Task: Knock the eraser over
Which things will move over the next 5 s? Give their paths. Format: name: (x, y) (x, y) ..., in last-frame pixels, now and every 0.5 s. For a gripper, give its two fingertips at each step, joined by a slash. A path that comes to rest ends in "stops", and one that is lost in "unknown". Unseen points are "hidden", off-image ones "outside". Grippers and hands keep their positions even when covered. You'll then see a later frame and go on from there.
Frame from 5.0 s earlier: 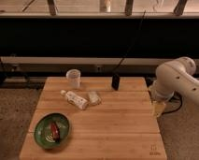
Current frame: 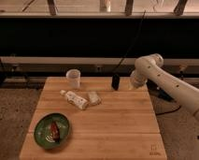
robot's right gripper: (130, 90)/(129, 89) (128, 90)/(128, 88) (127, 89)/(127, 88) (126, 88)/(126, 87) (126, 88)/(125, 86) (125, 87)/(124, 86) (123, 87)/(123, 86) (123, 87)/(122, 86) (122, 87)/(122, 86) (118, 87)/(118, 86) (116, 87)/(115, 86)

